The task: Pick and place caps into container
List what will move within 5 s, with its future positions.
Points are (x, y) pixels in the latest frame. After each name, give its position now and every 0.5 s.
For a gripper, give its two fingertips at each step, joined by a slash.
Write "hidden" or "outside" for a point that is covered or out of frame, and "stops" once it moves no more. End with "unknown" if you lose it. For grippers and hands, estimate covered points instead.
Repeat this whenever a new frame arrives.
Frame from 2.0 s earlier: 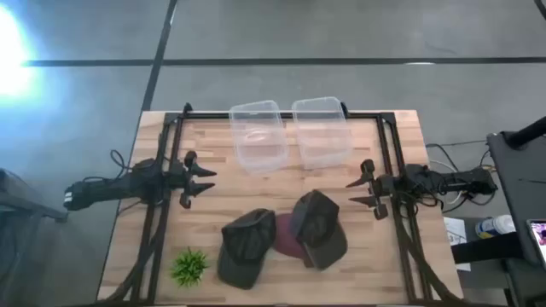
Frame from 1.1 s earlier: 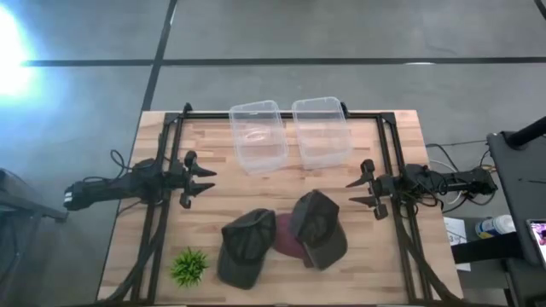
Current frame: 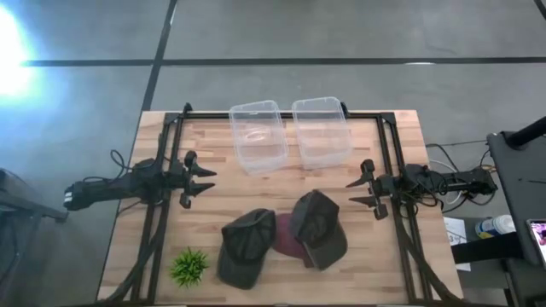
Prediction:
robot's right gripper: (349, 198)/(346, 188) (349, 198)/(346, 188) (349, 198)/(346, 188) (349, 198)/(346, 188) (349, 198)/(346, 188) (347, 194)/(346, 183) (350, 187)/(348, 177) (366, 161)/(359, 159) (341, 207)/(343, 207) (345, 232)/(349, 226) (333, 237)/(336, 229)

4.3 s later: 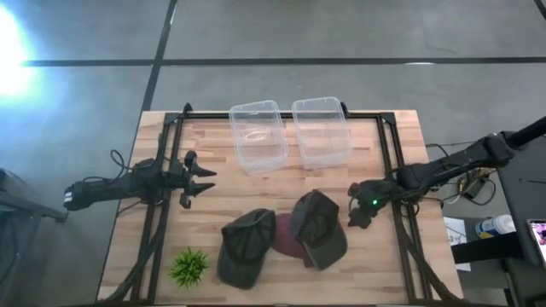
black cap: (318, 229) (318, 223) (319, 217) (319, 211) (322, 214) (325, 217) (328, 220) (328, 222) (331, 225) (331, 237) (323, 170)
maroon cap: (301, 236) (304, 230) (307, 224) (310, 218) (312, 215) (314, 212) (316, 210) (316, 210) (318, 216) (323, 238) (317, 237)
robot's right gripper: (348, 226)/(351, 222) (337, 236)/(341, 228) (333, 235)/(334, 233) (337, 212)/(337, 212) (340, 209)/(340, 209) (343, 223)/(346, 220) (349, 235)/(355, 228) (349, 234)/(354, 227) (348, 228)/(349, 227) (354, 234)/(354, 234) (325, 195)/(325, 195)

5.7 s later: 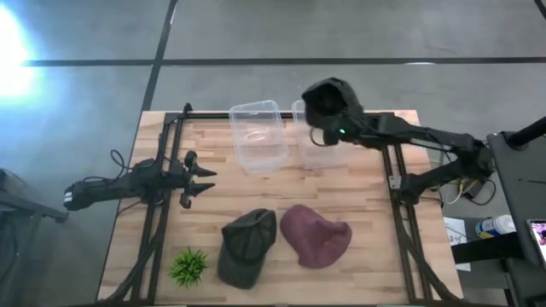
black cap: (330, 104) (314, 130) stops
dark grey cap: (246, 248) (246, 248) (246, 248) (246, 248) (246, 248) (246, 248) (246, 248) (246, 245) (248, 231) (250, 217) (253, 164)
robot's left gripper: (216, 175)/(215, 184) (216, 175)/(215, 184) (216, 175)/(215, 184) (208, 170)/(203, 172) (210, 162)/(205, 161) (206, 203)/(208, 207) (215, 236)/(218, 241) (226, 251)/(229, 256) (232, 252)/(234, 255) (238, 220)/(238, 220) (236, 160)/(236, 160)
robot's right gripper: (341, 129)/(341, 129) (324, 140)/(328, 138) (323, 184)/(324, 175) (320, 206)/(322, 198) (320, 206)/(322, 198) (320, 205)/(323, 197) (321, 203)/(323, 195) (323, 204)/(325, 196) (325, 207)/(327, 198) (314, 197)/(316, 190) (295, 173)/(299, 163)

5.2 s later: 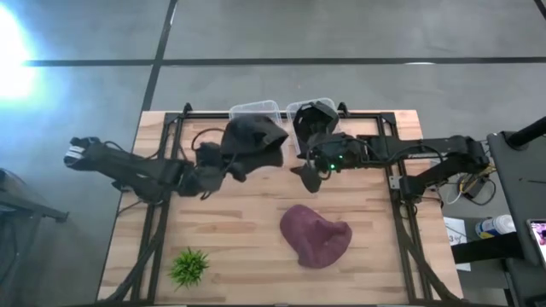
black cap: (315, 129) (315, 129) (315, 129) (315, 129) (313, 130) (307, 135) stops
dark grey cap: (254, 142) (270, 137) (279, 141) (293, 128) (312, 114) (305, 129) stops
maroon cap: (316, 237) (316, 237) (316, 237) (316, 237) (316, 237) (316, 237) (316, 237) (314, 237) (312, 236) (309, 235) (304, 229)
robot's left gripper: (240, 149)/(240, 149) (255, 143)/(255, 143) (260, 141)/(262, 143) (246, 157)/(251, 160) (244, 158)/(249, 161) (236, 169)/(241, 172) (237, 175)/(242, 179) (256, 201)/(258, 204) (259, 214)/(262, 216) (271, 206)/(274, 208) (275, 209)/(277, 211)
robot's right gripper: (291, 169)/(297, 157) (291, 155)/(298, 143) (293, 156)/(294, 152) (325, 124)/(325, 124) (330, 126)/(330, 126) (321, 151)/(325, 150) (329, 145)/(336, 139) (336, 209)/(341, 202) (318, 232)/(323, 228) (306, 232)/(310, 227) (290, 220)/(295, 215)

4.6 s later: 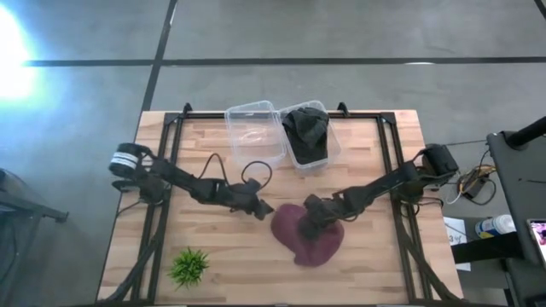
maroon cap: (308, 235) (303, 227) (299, 220) (288, 202) (250, 138) (246, 127) (255, 141) (255, 145) stops
robot's left gripper: (273, 208)/(276, 210) (273, 210)/(276, 212) (274, 212)/(275, 214) (271, 199)/(271, 199) (240, 146)/(240, 146) (242, 137)/(242, 137) (255, 147)/(256, 147) (242, 128)/(243, 129) (233, 143)/(234, 145) (228, 168)/(227, 169) (209, 161)/(208, 163)
robot's right gripper: (302, 230)/(307, 225) (287, 219)/(292, 213) (286, 220)/(290, 214) (296, 213)/(299, 205) (326, 162)/(330, 154) (324, 159)/(330, 151) (315, 168)/(321, 160) (335, 139)/(341, 130) (363, 137)/(366, 129) (352, 165)/(351, 158) (366, 169)/(364, 161)

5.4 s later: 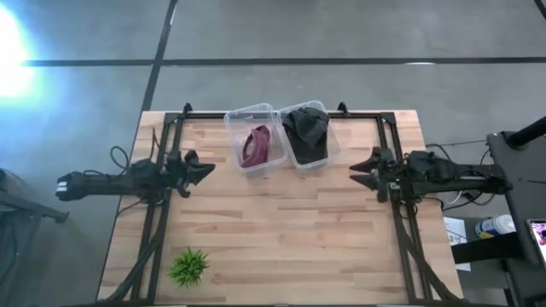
robot's right gripper: (350, 176)/(349, 168) (341, 186)/(342, 178) (341, 192)/(342, 185) (341, 192)/(342, 185) (341, 192)/(342, 185) (343, 188)/(344, 180) (347, 182)/(347, 172) (346, 183)/(346, 173) (345, 183)/(345, 173) (342, 187)/(341, 177) (346, 184)/(345, 174)

